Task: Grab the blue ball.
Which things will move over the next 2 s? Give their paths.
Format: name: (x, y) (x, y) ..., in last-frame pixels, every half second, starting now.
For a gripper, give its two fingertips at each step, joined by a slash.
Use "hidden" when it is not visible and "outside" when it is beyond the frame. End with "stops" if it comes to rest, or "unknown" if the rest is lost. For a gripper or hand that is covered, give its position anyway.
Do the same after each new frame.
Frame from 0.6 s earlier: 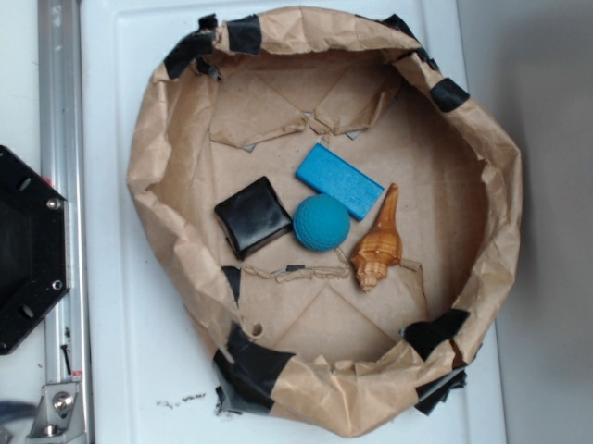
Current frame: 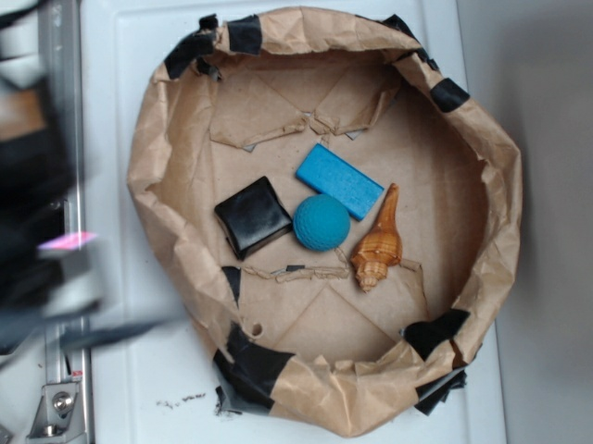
robot's right gripper: (54, 147)/(76, 283) (262, 114)/(306, 197) (311, 190)/(340, 267) (324, 232)/(343, 300) (337, 246)/(343, 299)

